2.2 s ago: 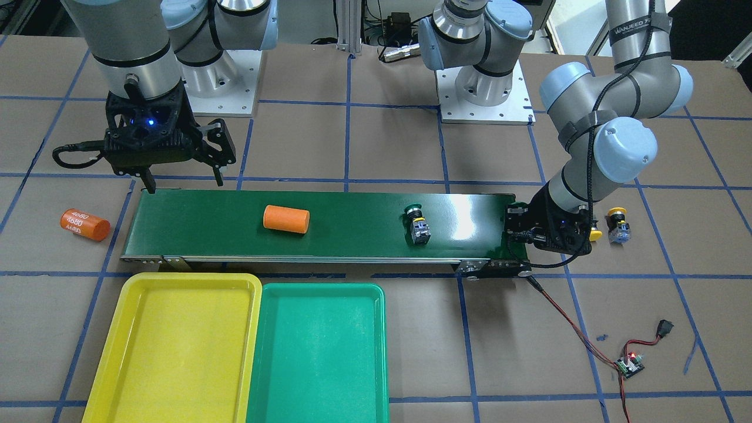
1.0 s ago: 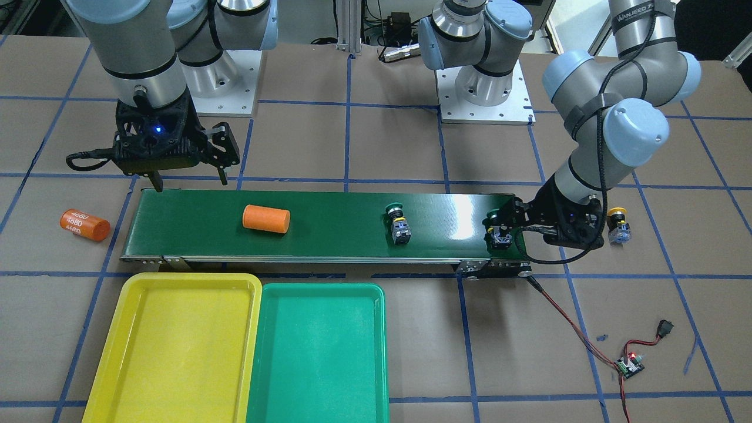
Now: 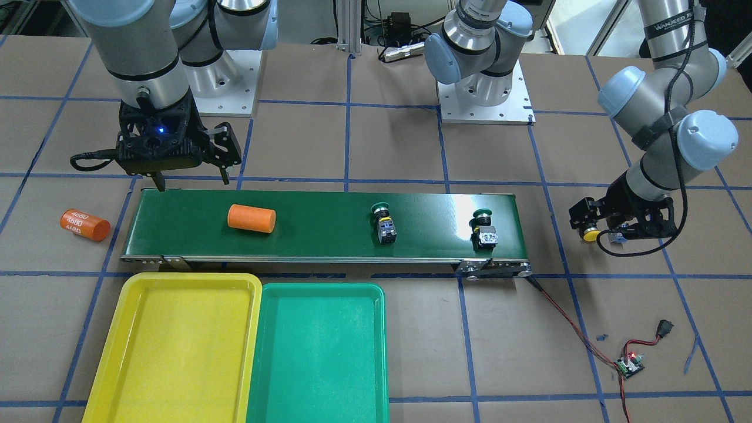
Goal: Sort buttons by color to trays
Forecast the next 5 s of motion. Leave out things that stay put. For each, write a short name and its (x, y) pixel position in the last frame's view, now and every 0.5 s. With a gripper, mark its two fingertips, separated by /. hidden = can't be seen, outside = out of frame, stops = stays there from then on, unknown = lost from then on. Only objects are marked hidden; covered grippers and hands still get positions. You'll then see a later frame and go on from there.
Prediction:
plain orange cylinder: (251, 219) (243, 219) (235, 219) (228, 219) (221, 218) (213, 218) (205, 218) (196, 217) (188, 217) (179, 217) (171, 216)
green push button: (383, 223) (376, 223) (369, 223) (362, 223) (355, 223) (348, 223) (341, 223) (332, 223) (324, 223) (315, 223) (306, 226)
green push button: (483, 229) (476, 229) (469, 229) (462, 229) (456, 229) (448, 229) (441, 229) (433, 229) (425, 229) (416, 229) (409, 229)
yellow push button: (591, 226) (591, 226) (591, 226) (590, 227) (586, 230) (562, 233) (539, 236) (523, 234) (512, 228) (501, 222) (494, 221)
robot's left gripper: (609, 224)/(572, 226) (604, 223)/(567, 225) (602, 221)/(566, 223) (599, 220)/(569, 222) (595, 228)/(579, 229) (598, 240)/(579, 239) (552, 240)/(534, 237) (526, 230)/(508, 227) (519, 225)/(501, 221) (518, 219)/(493, 215) (557, 215)/(516, 212)
robot's right gripper: (224, 182)/(166, 188) (225, 183)/(166, 189) (227, 184)/(168, 188) (237, 190)/(181, 193) (280, 213)/(228, 217) (320, 223)/(271, 226) (341, 238)/(294, 241) (343, 234)/(300, 238) (341, 230)/(300, 234) (332, 230)/(297, 233) (313, 237)/(297, 239)

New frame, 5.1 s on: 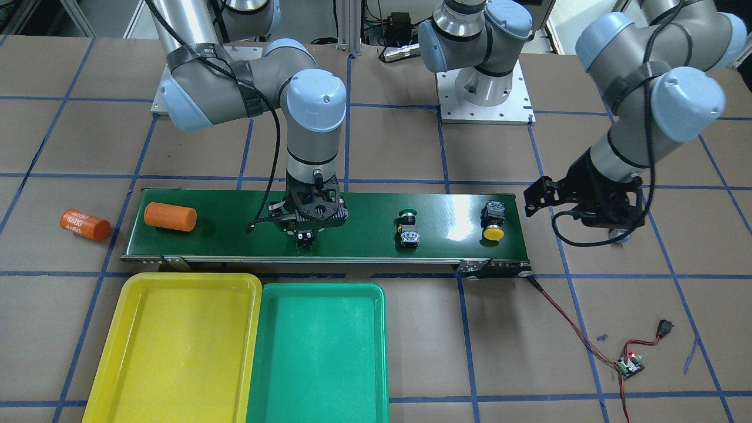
plain orange cylinder: (169, 216) (160, 216) (151, 216) (142, 216) (130, 218) (119, 218) (122, 204) stops
green push button: (304, 227) hidden hidden hidden hidden (318, 375) stops
green push button: (408, 229) (400, 229) (391, 228) (383, 228) (375, 228) (367, 228) (359, 228) (351, 228) (344, 228) (335, 228) (327, 228)
yellow push button: (493, 221) (485, 220) (477, 220) (469, 220) (461, 220) (453, 220) (446, 220) (438, 220) (431, 220) (423, 220) (415, 220)
yellow push button: (618, 226) (618, 226) (618, 226) (618, 226) (618, 226) (618, 226) (624, 230) (577, 226) (529, 222) (509, 225) (490, 228)
robot's left gripper: (568, 216)/(526, 213) (638, 223)/(598, 224) (652, 243)/(614, 240) (632, 242)/(596, 239) (633, 237)/(598, 233) (624, 239)/(610, 237) (630, 246)/(615, 244) (581, 241)/(565, 240) (536, 237)/(521, 236) (524, 239)/(509, 237) (524, 238)/(494, 234)
robot's right gripper: (311, 238)/(295, 240) (309, 249)/(292, 252) (303, 296)/(285, 300) (308, 351)/(286, 357) (325, 342)/(273, 354) (320, 284)/(268, 293) (319, 232)/(268, 239) (326, 206)/(278, 212) (336, 210)/(290, 216) (342, 230)/(297, 235) (343, 236)/(299, 241)

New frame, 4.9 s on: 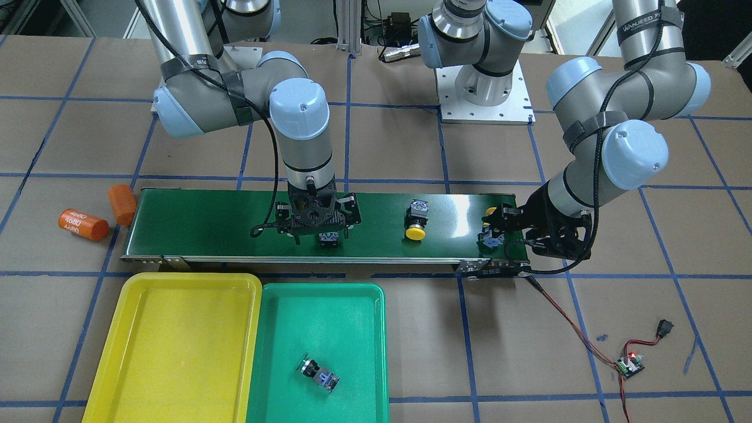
green push button: (328, 228) (320, 228) (315, 242) (309, 258) (304, 278) (298, 300) (305, 314) (315, 327) (320, 333) stops
yellow push button: (416, 220) (409, 220) (402, 220) (395, 220) (387, 220) (380, 220) (372, 220) (365, 220) (357, 220) (349, 220) (342, 220)
yellow push button: (491, 228) (480, 228) (473, 228) (465, 228) (458, 228) (450, 228) (443, 228) (435, 228) (428, 228) (420, 227) (413, 227)
robot's left gripper: (522, 238)/(494, 234) (563, 234)/(518, 229) (625, 195)/(570, 194) (640, 153)/(582, 158) (611, 147)/(557, 152) (581, 137)/(528, 139) (569, 138)/(518, 138) stops
robot's right gripper: (343, 236)/(299, 241) (344, 231)/(305, 236) (327, 238)/(308, 240) (323, 260)/(302, 264) (307, 281)/(284, 286) (306, 300)/(284, 305) (320, 323)/(299, 328) (334, 329)/(302, 338) (344, 312)/(294, 325) (337, 242)/(283, 253) (327, 220)/(278, 225)

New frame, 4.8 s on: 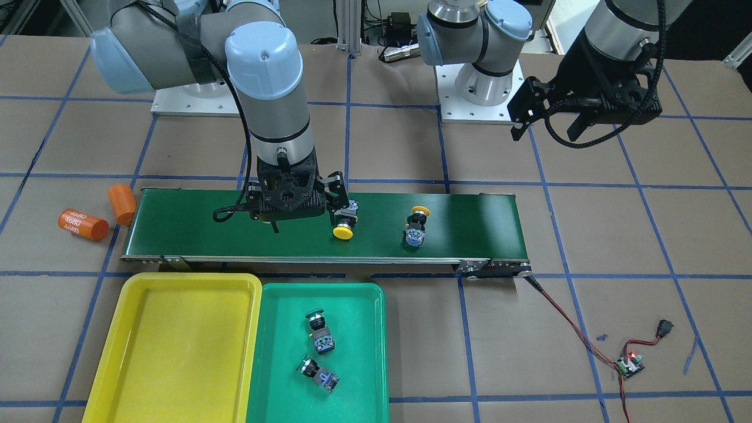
yellow push button: (344, 220) (338, 220) (331, 220) (325, 221) (320, 225) (301, 240) (257, 279) (213, 318) (212, 331) (217, 340) (217, 341)
yellow push button: (416, 227) (409, 227) (402, 227) (395, 227) (388, 227) (381, 227) (374, 226) (366, 226) (359, 226) (351, 226) (342, 226)
robot's right gripper: (330, 224)/(279, 230) (327, 222)/(280, 225) (340, 218)/(295, 217) (345, 215)/(303, 213) (338, 216)/(307, 215) (318, 230)/(298, 232) (266, 266)/(243, 271) (220, 307)/(196, 313) (229, 332)/(204, 339) (244, 321)/(193, 333) (290, 271)/(238, 274)

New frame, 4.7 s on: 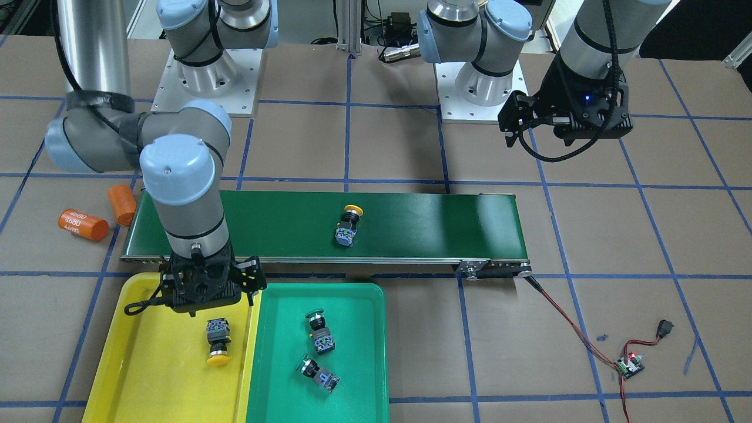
yellow push button: (348, 226) (339, 226) (331, 226) (322, 226) (315, 240) (276, 270) (215, 310) (154, 351) (147, 358) stops
robot's right gripper: (249, 305)/(196, 314) (316, 260)/(267, 261) (348, 236)/(304, 234) (341, 230)/(306, 228) (330, 240)/(311, 240) (280, 272)/(259, 274) (188, 309)/(165, 314) (156, 351)/(133, 357) (166, 350)/(110, 365) (167, 279)/(105, 293) (209, 172)/(148, 183)

